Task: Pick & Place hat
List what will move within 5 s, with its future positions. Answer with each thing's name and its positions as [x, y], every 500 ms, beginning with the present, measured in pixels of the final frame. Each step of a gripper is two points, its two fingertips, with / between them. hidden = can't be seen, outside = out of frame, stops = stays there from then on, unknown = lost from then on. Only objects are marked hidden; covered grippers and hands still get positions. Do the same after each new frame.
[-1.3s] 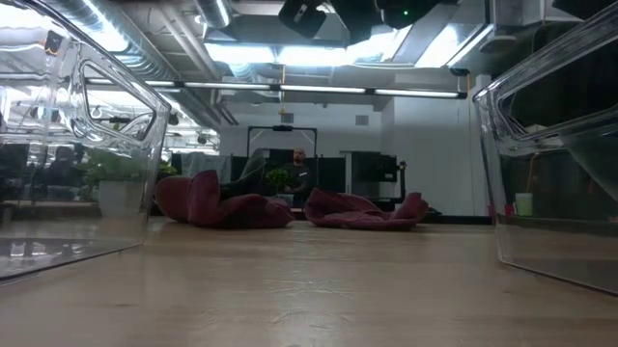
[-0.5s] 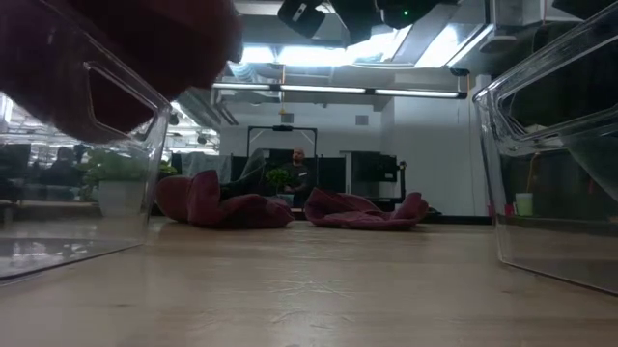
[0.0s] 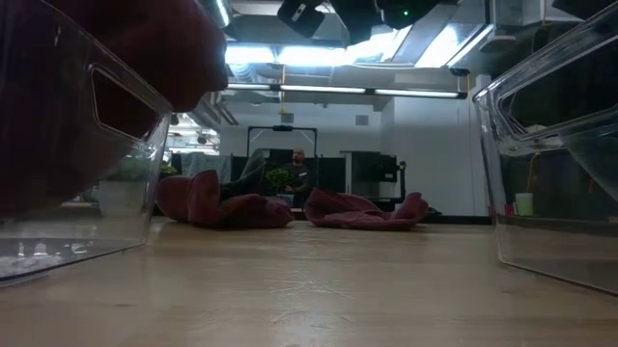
maroon cap: [92, 94] [78, 99] [64, 103] [50, 108] [67, 112] [76, 114] [72, 114] [70, 116] stops
robot's left gripper: outside outside outside outside outside [0, 21]/[0, 20] outside [51, 72]/[48, 41] [136, 68]/[135, 47] [158, 34]/[154, 15] [167, 44]/[162, 27]

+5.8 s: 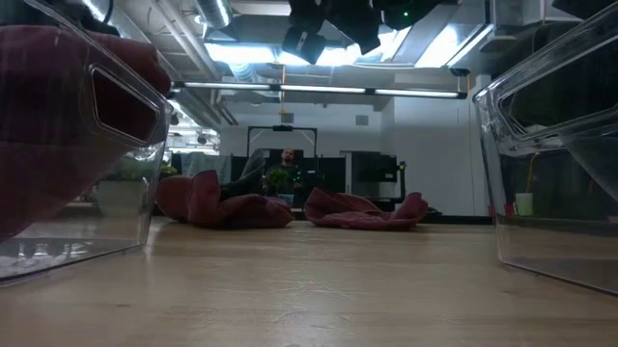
robot's left gripper: [173, 105]/[169, 92] [169, 131]/[168, 120] [173, 138]/[171, 129] stops
robot's right gripper: outside outside outside [288, 60]/[286, 89] [293, 89]/[292, 95] [262, 109]/[255, 102] [240, 165]/[230, 150] [239, 190]/[230, 172] [236, 198]/[231, 184] [236, 194]/[235, 192] [242, 181]/[242, 180]

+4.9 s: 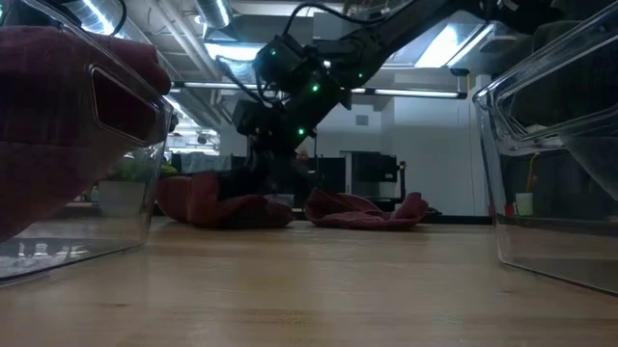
dark green cap: [235, 186] [235, 173] [249, 153] [264, 134] [281, 115] [298, 95] [317, 74] [343, 46] [383, 24] hidden hidden
robot's right gripper: [241, 187]/[241, 187] [255, 158]/[255, 158] [271, 123]/[271, 123] [282, 94]/[282, 94] [299, 71]/[299, 71] [316, 52]/[316, 52] [335, 42]/[335, 42] [362, 9]/[362, 9] outside outside outside

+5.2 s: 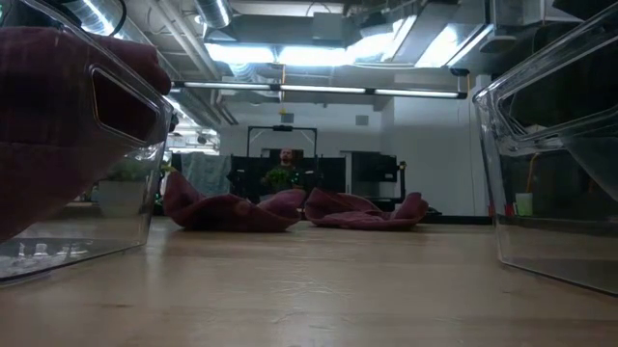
dark green cap: hidden hidden hidden hidden hidden [604, 12] [599, 17] [593, 24] [589, 33] [585, 41] [583, 48]

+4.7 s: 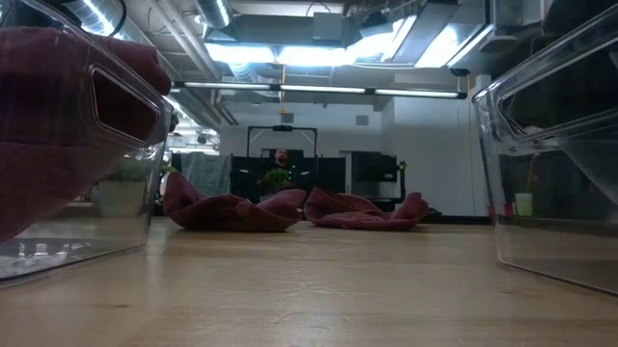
dark green cap: [584, 44] [583, 50] [582, 54] [577, 62] [574, 68] [574, 70] [572, 74] [570, 78] [570, 81] [569, 82] [567, 86]
clear plastic bin: [554, 159] [553, 161] [552, 162] [549, 164] [546, 166] stops
dark green cap: [568, 106] [567, 109] [566, 111] [561, 117] [556, 121] [556, 121] [555, 123] [554, 125] stops
robot's right gripper: outside outside outside outside outside outside outside [581, 34]/[579, 36] outside outside outside

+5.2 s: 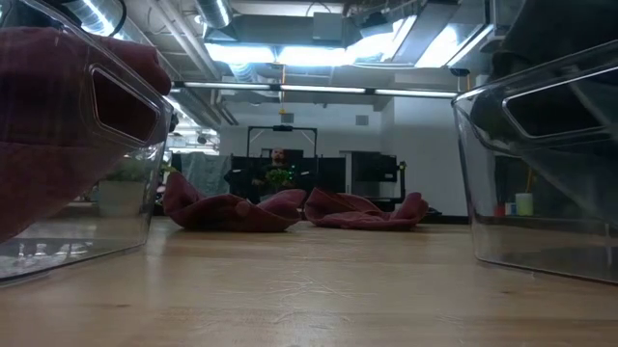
dark green cap: [566, 89] [560, 96] [560, 96] [560, 96] [555, 99] [537, 106] [509, 112] [504, 114] stops
clear plastic bin: [543, 167] [537, 168] [537, 168] [537, 168] [533, 168] [520, 169] [499, 174] stops
dark green cap: [551, 129] [546, 135] [546, 135] [546, 135] [541, 139] [523, 148] [491, 160] [485, 162] stops

